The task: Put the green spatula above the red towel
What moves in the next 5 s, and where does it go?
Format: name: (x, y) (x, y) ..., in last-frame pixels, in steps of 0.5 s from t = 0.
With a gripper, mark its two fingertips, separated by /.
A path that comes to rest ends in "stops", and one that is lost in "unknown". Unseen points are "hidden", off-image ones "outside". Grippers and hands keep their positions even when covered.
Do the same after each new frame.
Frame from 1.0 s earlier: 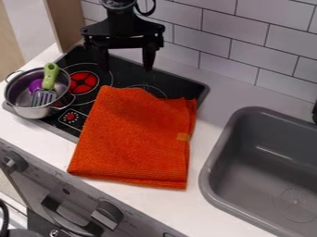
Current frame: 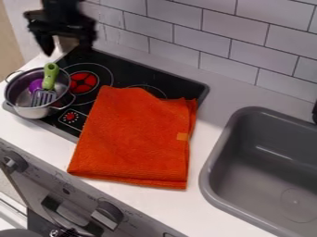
green-handled gray spatula: (47, 86) (47, 86) (47, 86) (46, 86) (43, 88) (40, 89) (40, 87) (44, 58) (85, 68) (123, 72) (146, 76)
black robot gripper: (49, 55)/(86, 58) (36, 71)/(71, 75) (27, 80)/(62, 84) (25, 79)/(59, 83) (29, 81)/(56, 85) (32, 82)/(53, 87) (34, 81)/(52, 85) (36, 55)/(56, 56) (70, 69)/(90, 63) (103, 77)/(123, 67) (124, 84)/(141, 71)

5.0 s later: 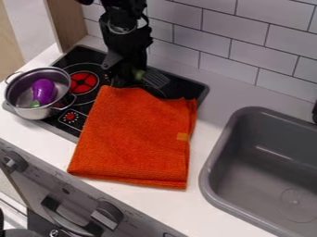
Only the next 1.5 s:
green-handled gray spatula: (146, 76) (154, 79) stops
black robot gripper: (124, 84)/(141, 71) (130, 86)/(148, 72) (127, 86)/(150, 64) (100, 75)/(134, 58)

